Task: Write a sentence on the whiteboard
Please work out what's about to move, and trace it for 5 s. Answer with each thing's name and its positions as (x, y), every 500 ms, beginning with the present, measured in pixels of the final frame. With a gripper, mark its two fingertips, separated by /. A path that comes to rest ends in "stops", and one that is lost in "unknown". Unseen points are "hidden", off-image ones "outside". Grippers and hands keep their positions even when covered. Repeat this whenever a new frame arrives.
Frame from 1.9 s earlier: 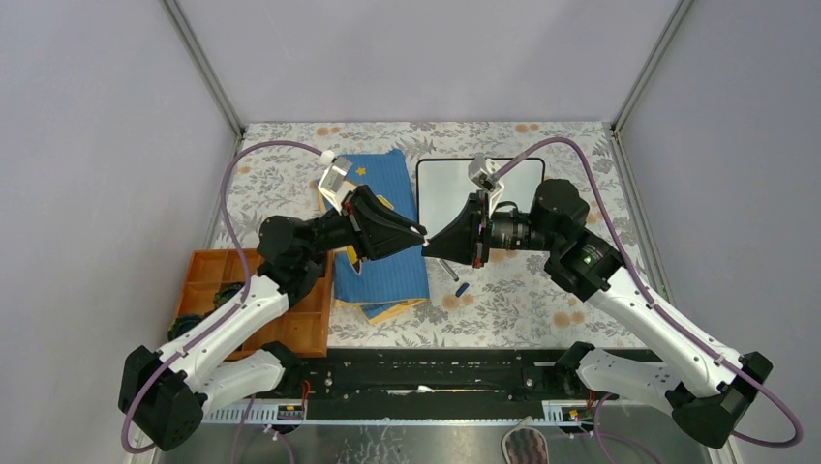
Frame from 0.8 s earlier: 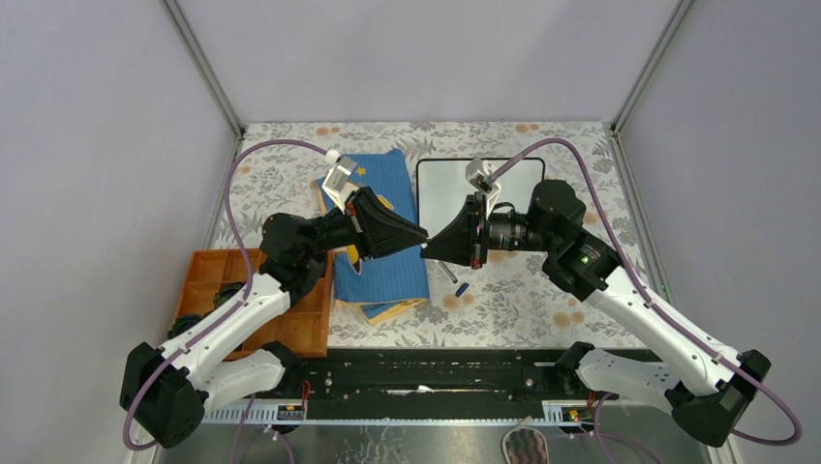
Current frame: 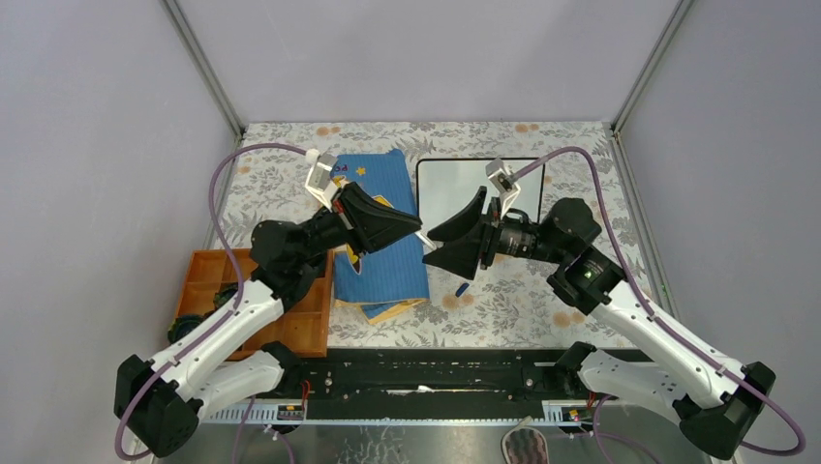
white marker: (434, 247) (426, 207) (425, 197) (421, 189) stops
robot's left gripper: (421, 219)/(421, 221) (399, 181)/(398, 182) (396, 175)/(396, 176) (386, 168)/(386, 168) stops
robot's right gripper: (424, 256)/(427, 234) (434, 215)/(438, 199) (423, 188)/(425, 179) (418, 187)/(418, 179) (416, 181)/(417, 177) (412, 181)/(413, 179) stops

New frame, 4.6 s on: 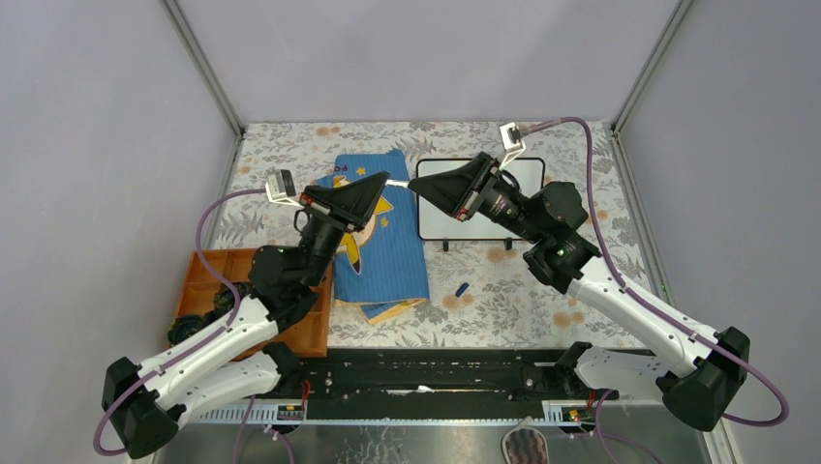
white marker: (416, 187) (415, 188) (415, 188) (423, 191) (437, 195) (451, 200) (437, 232) (437, 258) stops
robot's left gripper: (386, 172)/(386, 171) (385, 173)/(385, 173) (385, 173)/(385, 173) (385, 173)/(385, 172) (380, 183)/(378, 179) (360, 196)/(378, 203) (369, 189)/(388, 225) (418, 227)/(423, 272) (428, 257)/(427, 281) (427, 270)/(427, 270) (425, 267)/(425, 267)
robot's right gripper: (410, 181)/(411, 180) (410, 182)/(411, 180) (409, 183)/(410, 181) (408, 182)/(409, 181) (418, 187)/(419, 185) (458, 197)/(460, 195) (442, 228)/(443, 225) (436, 253)/(436, 250) stops

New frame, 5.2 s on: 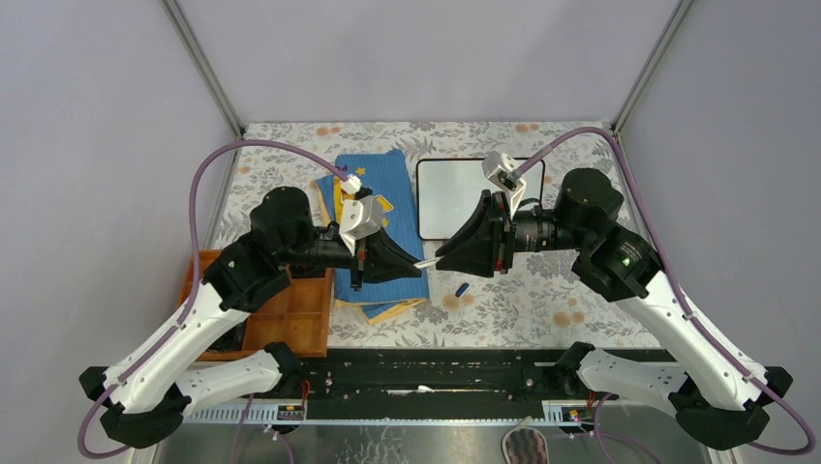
white marker: (441, 258) (441, 258) (441, 258) (438, 260) (468, 233) (506, 222) (510, 224) (500, 217) (491, 210) (485, 205) (485, 207)
robot's left gripper: (424, 269)/(424, 269) (422, 269)/(422, 269) (422, 270)/(422, 270) (422, 261)/(423, 278) (392, 219)/(411, 261) (389, 209)/(421, 221) (364, 189)/(392, 178) (375, 178)/(403, 172) (380, 179)/(403, 174) (399, 188)/(414, 189) (410, 198)/(417, 199)
robot's right gripper: (436, 264)/(436, 254) (435, 259)/(434, 255) (435, 263)/(435, 258) (435, 263)/(435, 258) (465, 218)/(468, 215) (510, 227)/(514, 227) (512, 221)/(516, 221) (504, 215)/(508, 215) (491, 202)/(495, 202) (482, 201)/(486, 200) (482, 203)/(486, 202)

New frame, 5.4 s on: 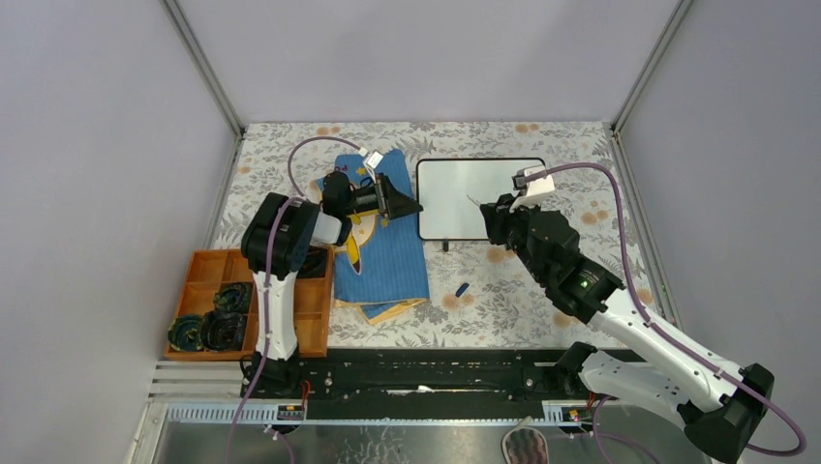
white marker: (485, 209) (484, 210) (484, 212) (484, 213) (483, 214) (482, 217) (482, 218) (481, 219) (469, 215) (458, 207) (450, 196)
robot's right gripper: (483, 205)/(487, 204) (481, 207)/(485, 206) (480, 209)/(484, 208) (480, 210)/(484, 209) (479, 212)/(483, 211) (479, 213)/(483, 212) (479, 213)/(483, 212) (479, 216)/(483, 215) (469, 215)/(472, 214) (452, 196)/(456, 195) (444, 190)/(448, 190)

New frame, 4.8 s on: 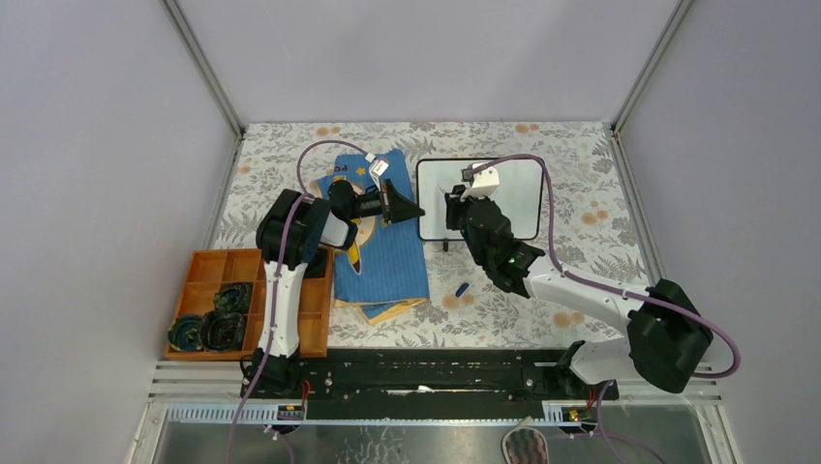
white marker: (453, 200) (448, 192) (449, 186) (448, 184) (447, 185) (447, 190) (452, 195) (457, 200) (460, 203) (459, 195) (458, 194)
robot's right gripper: (448, 194)/(452, 193) (443, 186)/(447, 185) (445, 180)/(449, 180) (445, 177)/(448, 177) (445, 178)/(449, 178) (444, 185)/(448, 185) (446, 195)/(450, 195) (450, 197)/(454, 197) (457, 199)/(461, 199) (456, 190)/(460, 190) (455, 189)/(459, 189)

